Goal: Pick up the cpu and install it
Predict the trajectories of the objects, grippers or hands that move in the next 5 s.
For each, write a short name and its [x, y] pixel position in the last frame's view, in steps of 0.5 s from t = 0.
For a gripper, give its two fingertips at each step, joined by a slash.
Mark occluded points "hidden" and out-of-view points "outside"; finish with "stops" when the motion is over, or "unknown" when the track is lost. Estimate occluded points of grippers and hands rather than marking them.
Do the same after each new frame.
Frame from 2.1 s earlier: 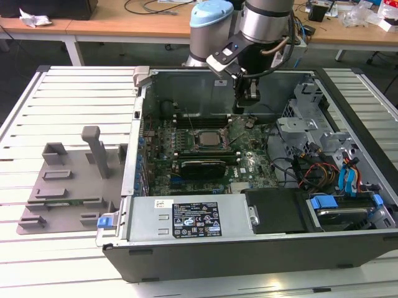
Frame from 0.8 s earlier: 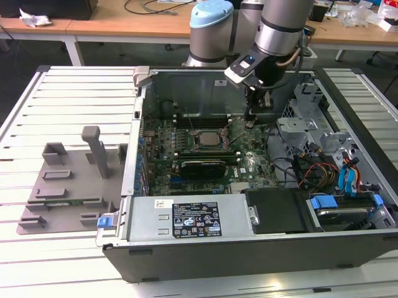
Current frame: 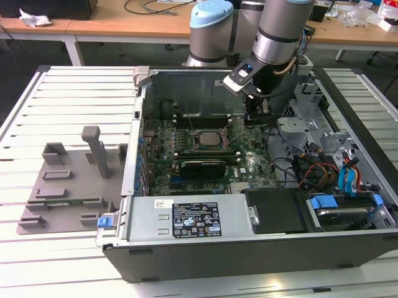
metal CPU socket cover plate: [234, 130] [233, 130] [230, 129] [226, 129] [216, 135] [210, 139] stops
gripper: [246, 127]/[246, 127] [245, 127]/[245, 127] [240, 127]/[239, 127] [233, 127]/[233, 127] [230, 127]/[230, 127] [225, 128]/[225, 127] [222, 128]/[222, 128] [218, 128]/[218, 128] [216, 129]/[216, 128] [212, 129]/[212, 129] [209, 130]/[209, 129]

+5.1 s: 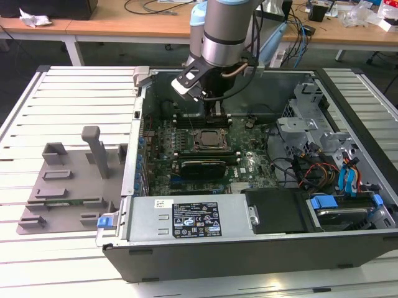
gripper: [208, 130]/[208, 130] [205, 132]/[205, 132] [203, 138]/[203, 138] [202, 139]/[202, 139] [205, 138]/[205, 138] [208, 138]/[208, 138] [208, 137]/[208, 136] [208, 136]/[208, 136] [209, 135]/[208, 134] [209, 133]/[209, 132] [209, 129]/[209, 129]

